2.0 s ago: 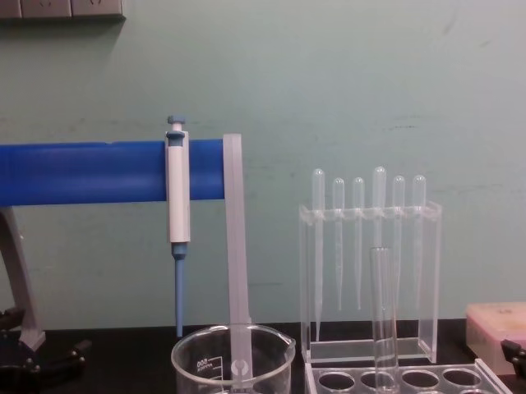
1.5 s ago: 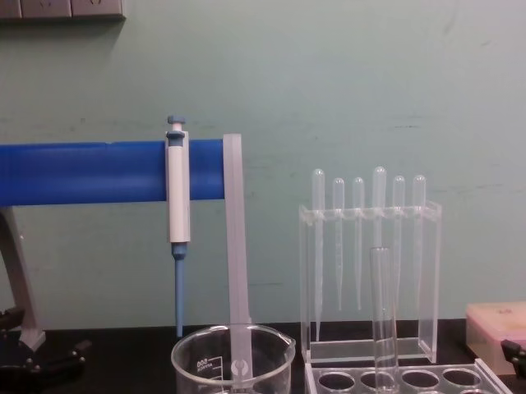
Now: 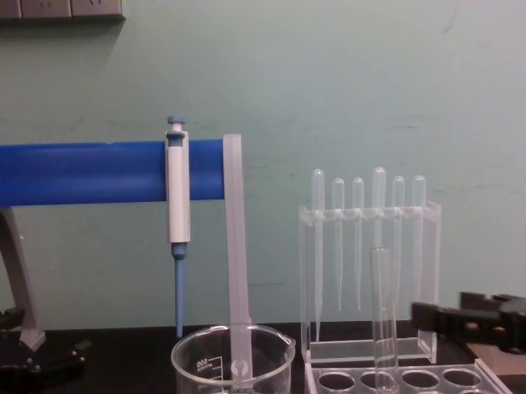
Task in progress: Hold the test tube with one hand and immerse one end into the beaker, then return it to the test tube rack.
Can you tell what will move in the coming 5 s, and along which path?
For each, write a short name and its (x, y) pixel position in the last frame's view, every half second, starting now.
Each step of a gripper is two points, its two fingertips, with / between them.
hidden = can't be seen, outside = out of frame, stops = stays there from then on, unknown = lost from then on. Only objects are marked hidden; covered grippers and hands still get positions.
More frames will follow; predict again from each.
glass test tube: (385, 351) (385, 351) (385, 351) (387, 325) (390, 284) (389, 253) (384, 230) (380, 207) (379, 201) stops
robot's right gripper: (414, 315)/(459, 303) (356, 309)/(401, 305) (342, 304)/(379, 300) (359, 293)/(374, 291) (366, 239)/(377, 237) (365, 156)/(376, 153) (356, 133)/(367, 131) (352, 139)/(363, 137) stops

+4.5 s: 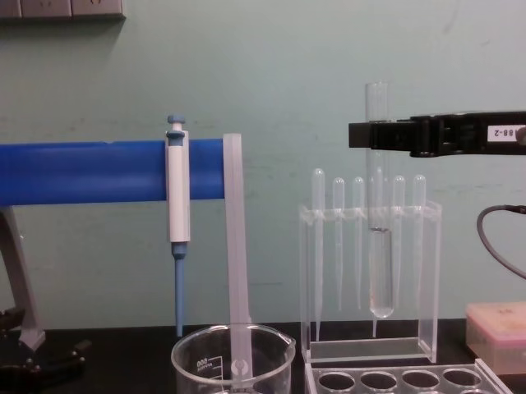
glass test tube: (379, 200) (379, 200) (379, 200) (346, 209) (292, 224) (238, 239) (230, 276) (232, 318) (233, 343) stops
robot's right gripper: (352, 137)/(364, 135) (352, 137)/(363, 136) (352, 137)/(364, 136) (352, 137)/(363, 135) (267, 132)/(280, 130) (202, 163)/(216, 160) (203, 242)/(217, 236) (206, 285)/(220, 278) stops

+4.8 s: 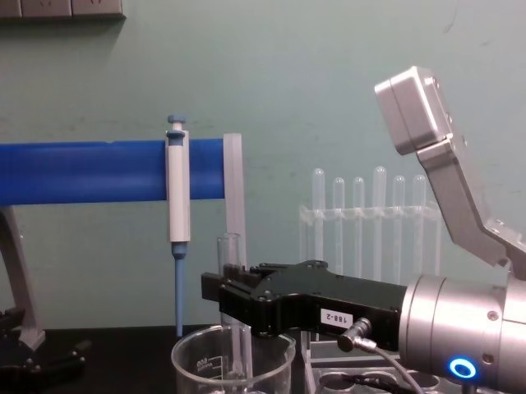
glass test tube: (233, 341) (233, 341) (233, 341) (233, 341) (233, 341) (233, 341) (233, 341) (233, 341) (233, 341) (234, 334) (236, 299)

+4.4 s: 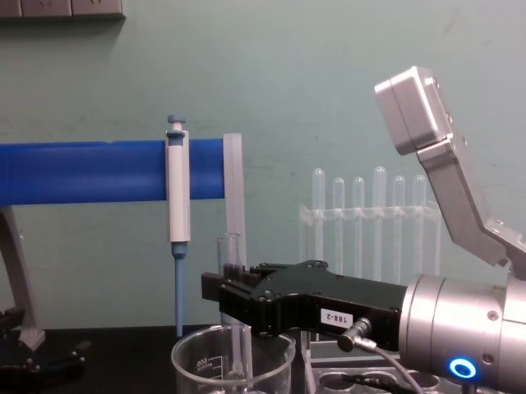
glass test tube: (233, 341) (235, 306) (238, 271) (253, 244) (322, 251) (391, 259) (385, 275) (379, 291) (374, 319) (369, 339) (377, 339)
robot's right gripper: (209, 283)/(222, 276) (209, 283)/(222, 276) (212, 275)/(226, 269) (216, 156)/(230, 153) (321, 158)/(333, 156) (370, 196)/(381, 193) (373, 209)/(384, 206) (358, 228)/(369, 225) (352, 257)/(363, 253) (342, 284)/(362, 274) (378, 276)/(422, 256)

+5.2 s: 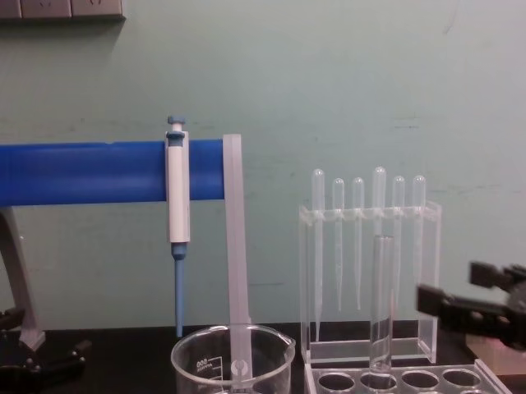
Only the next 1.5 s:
robot's right gripper: (418, 296)/(468, 272) (485, 316)/outside (462, 311)/(524, 281) (486, 309)/outside

